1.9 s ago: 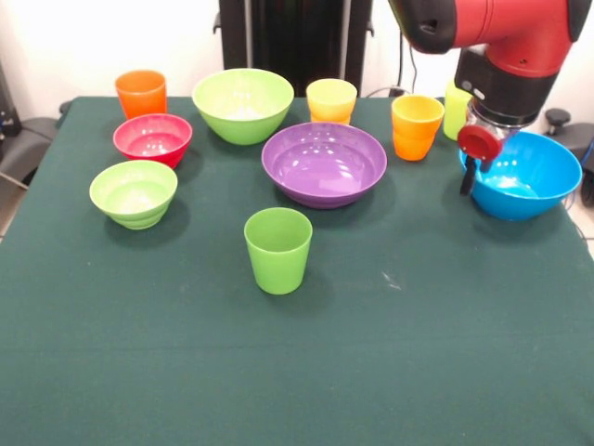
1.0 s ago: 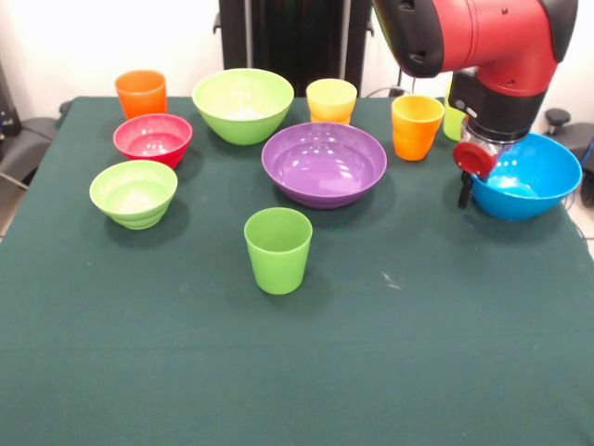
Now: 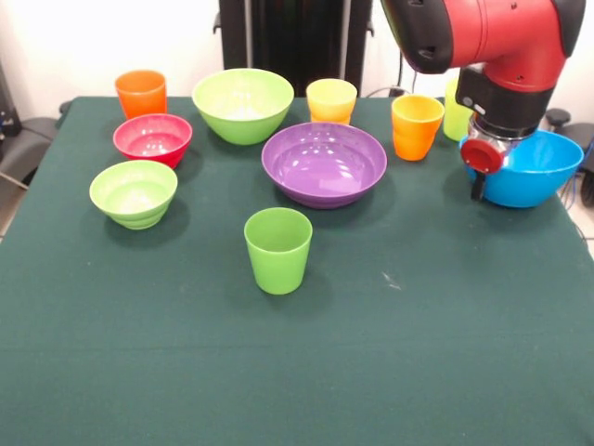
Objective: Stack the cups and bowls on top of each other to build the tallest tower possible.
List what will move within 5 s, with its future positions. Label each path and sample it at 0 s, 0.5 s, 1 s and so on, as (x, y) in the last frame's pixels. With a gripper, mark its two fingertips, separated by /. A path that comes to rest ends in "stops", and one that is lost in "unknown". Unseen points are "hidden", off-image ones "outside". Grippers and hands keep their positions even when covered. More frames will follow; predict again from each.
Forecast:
blue bowl: (522, 168) (522, 166) (525, 147) (522, 138) (489, 146) (446, 142) (444, 135) (429, 136) (374, 145) (342, 164) (337, 176)
gripper: (485, 190)/(482, 194) (487, 188)/(484, 192) (491, 157)/(491, 157) (480, 149)/(480, 149) (431, 154)/(431, 154) (375, 145)/(375, 145) (380, 142)/(380, 142) (358, 152)/(358, 152) (291, 164)/(291, 164) (277, 185)/(277, 185) (274, 200)/(274, 200)

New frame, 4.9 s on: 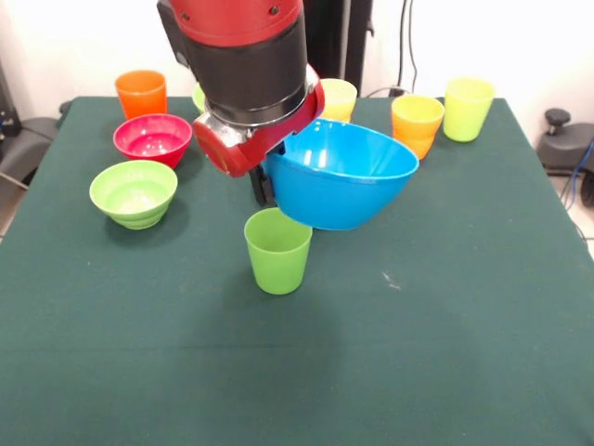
blue bowl: (340, 174) (331, 180) (338, 171) (344, 173) (319, 180) (299, 193) (298, 198) (299, 201) (296, 202) (292, 203) (290, 202)
gripper: (278, 196)/(278, 196) (272, 203)/(272, 203) (278, 196)/(278, 196) (288, 197)/(288, 197) (258, 204)/(258, 204) (242, 221)/(242, 221) (248, 229)/(248, 229) (248, 231)/(248, 231) (246, 231)/(246, 231) (243, 232)/(243, 232) (236, 232)/(236, 232)

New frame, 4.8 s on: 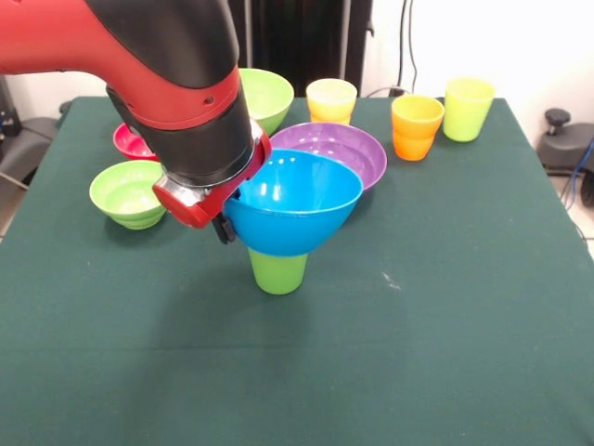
blue bowl: (291, 202) (288, 203) (288, 202) (295, 191) (294, 188) (290, 188) (287, 189) (286, 189) (285, 190) (282, 190) (276, 190)
gripper: (239, 231)/(239, 231) (234, 233)/(234, 233) (237, 232)/(237, 232) (250, 223)/(250, 223) (250, 220)/(250, 220) (244, 220)/(244, 220) (242, 220)/(242, 220) (242, 220)/(242, 220) (241, 220)/(241, 220) (240, 223)/(240, 223) (239, 230)/(239, 230)

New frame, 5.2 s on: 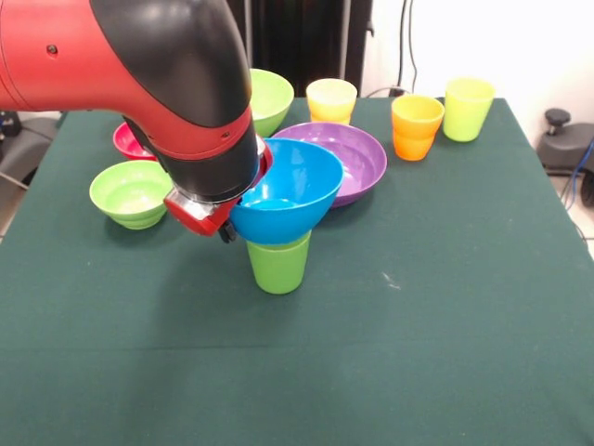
blue bowl: (274, 190) (274, 190) (273, 190) (276, 190) (279, 190) (279, 190) (281, 191) (286, 192) (294, 195) stops
gripper: (239, 230)/(239, 230) (240, 231)/(240, 231) (240, 233)/(240, 233) (244, 233)/(244, 233) (249, 234)/(249, 234) (249, 234)/(249, 234) (251, 234)/(251, 234) (255, 234)/(255, 234) stops

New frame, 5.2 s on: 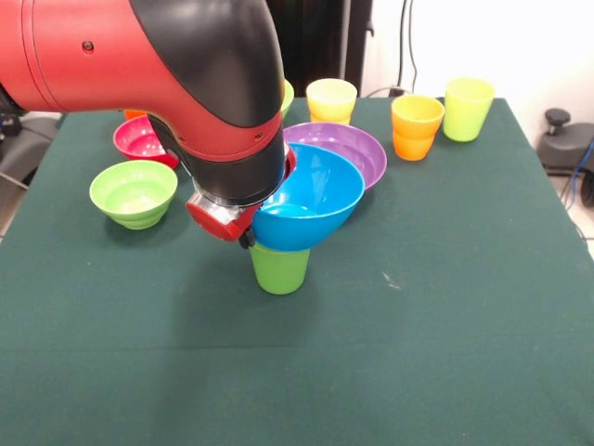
blue bowl: (293, 196) (292, 196) (289, 196) (286, 195) (283, 194) (282, 194) stops
gripper: (258, 236)/(258, 236) (255, 236)/(255, 236) (252, 236)/(252, 236) (252, 235)/(252, 235) (251, 236)/(251, 236) (251, 236)/(251, 236) (252, 236)/(252, 236) (252, 236)/(252, 236) (259, 221)/(239, 252) (251, 220)/(231, 251) (244, 216)/(224, 247)

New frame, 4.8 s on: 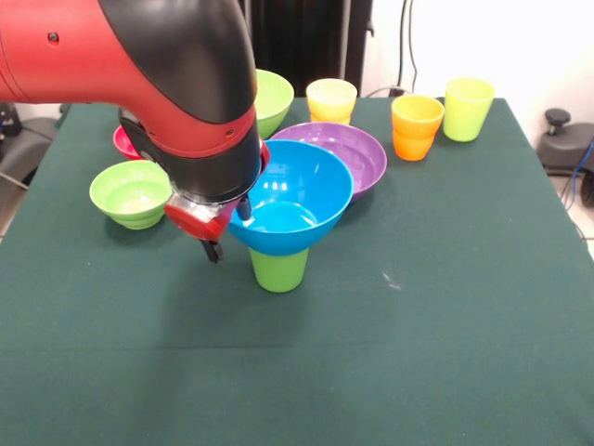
gripper: (246, 220)/(226, 250) (234, 206)/(212, 237) (231, 184)/(205, 215) (276, 99)/(250, 133) (324, 23)/(293, 56) (382, 8)/(352, 40) (441, 69)/(417, 99) (476, 107)/(451, 136) (476, 110)/(451, 138) (464, 114)/(438, 142) (461, 130)/(436, 158)

